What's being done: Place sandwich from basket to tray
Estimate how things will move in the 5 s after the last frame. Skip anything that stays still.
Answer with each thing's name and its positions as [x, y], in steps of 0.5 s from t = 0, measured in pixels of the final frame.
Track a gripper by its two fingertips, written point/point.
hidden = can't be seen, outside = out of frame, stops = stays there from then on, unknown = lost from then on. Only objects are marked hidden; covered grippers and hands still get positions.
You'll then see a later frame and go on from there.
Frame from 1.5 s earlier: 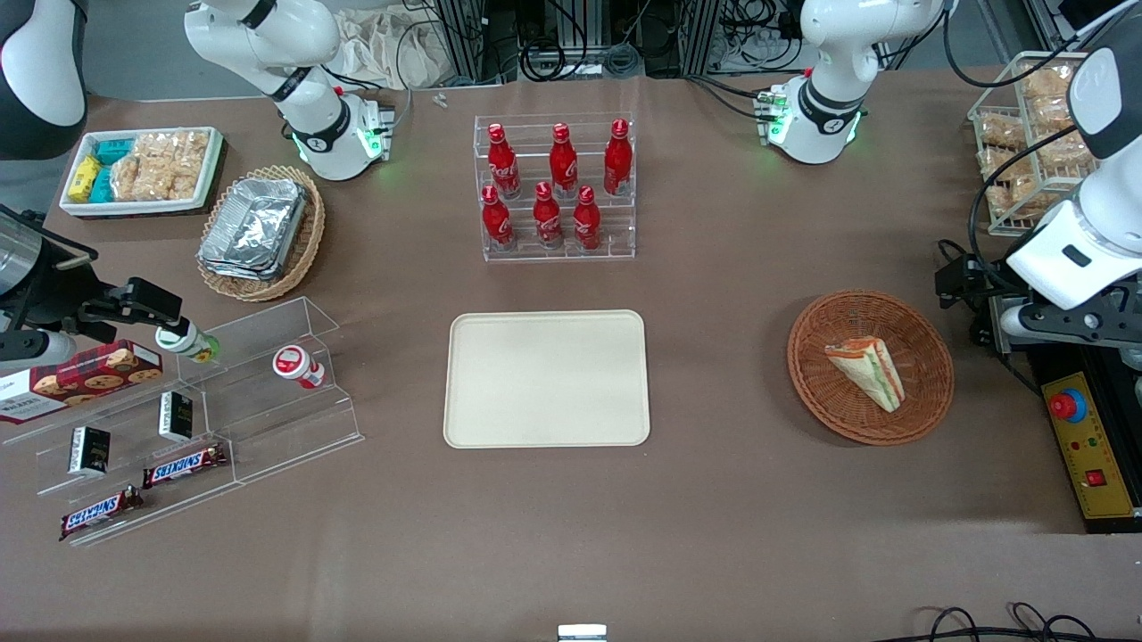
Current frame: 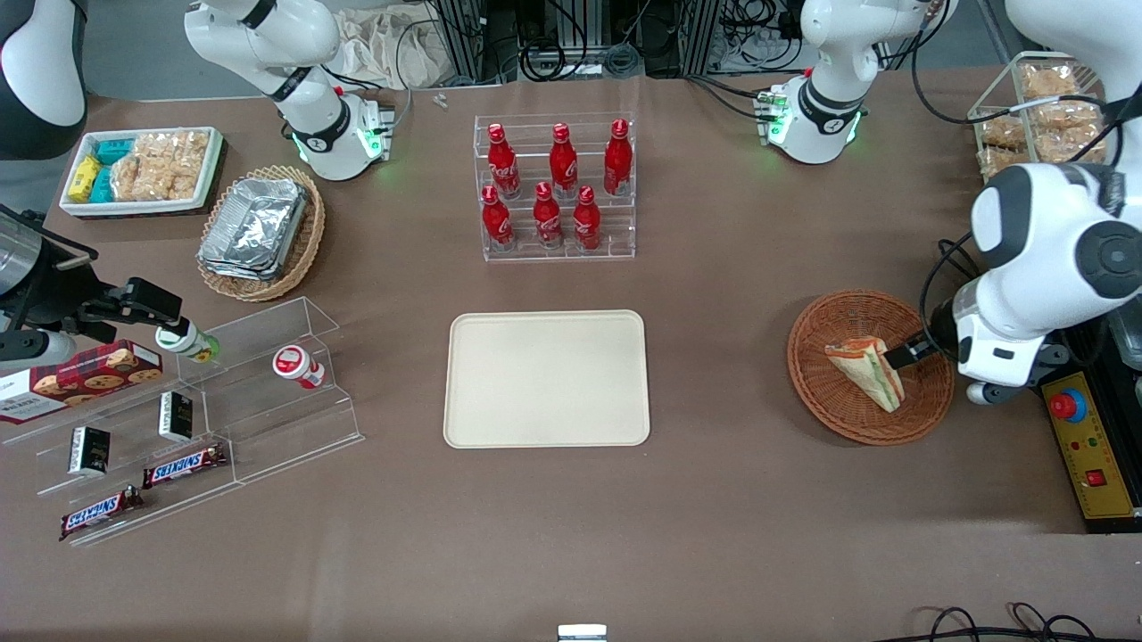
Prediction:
wrapped triangular sandwich: [869, 369] [869, 369] [869, 369] [869, 369] [869, 369] [870, 376] [890, 363] [913, 344] [776, 344] hidden hidden
gripper: [892, 360]/[937, 332] [870, 370]/[906, 338] [863, 370]/[897, 338] [861, 369]/[894, 338] [856, 374]/[883, 346] [864, 374]/[873, 362] [883, 374]/[891, 363] [912, 343]/[919, 336] [782, 326]/[791, 322] [637, 356]/[645, 354] [612, 353]/[619, 352]

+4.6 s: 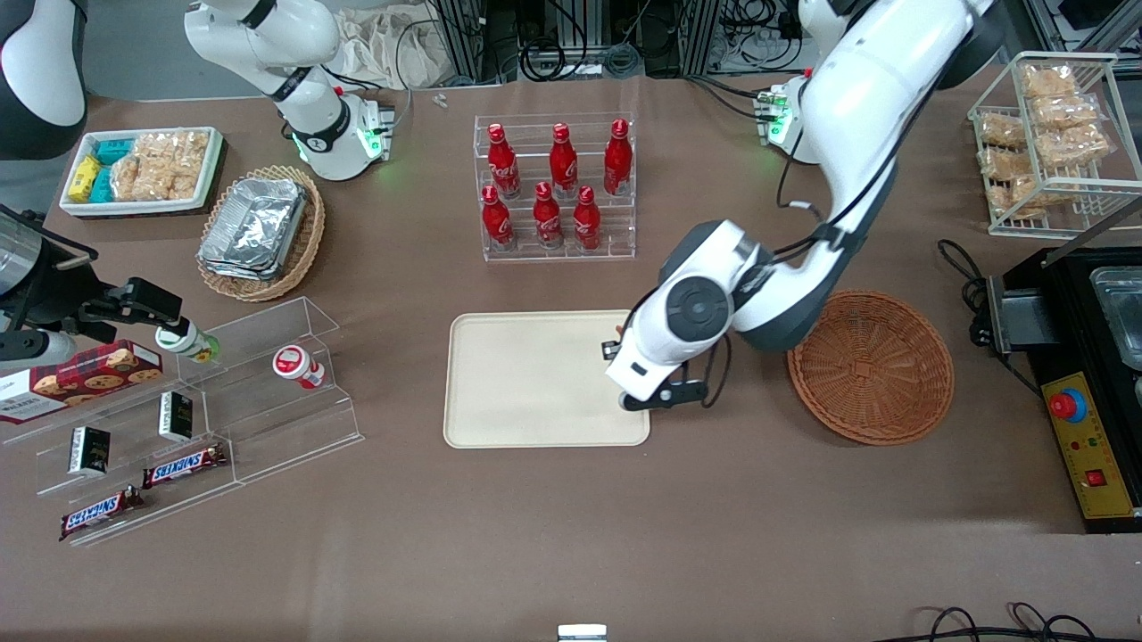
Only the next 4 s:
gripper: [629, 357]/[637, 355] [614, 354]/[622, 354] [606, 355]/[634, 353] [599, 363]/[647, 358] [660, 359]/[716, 345] [747, 346]/[807, 326] [812, 336]/[873, 316] [872, 339]/[934, 322] [933, 324]/[997, 310]

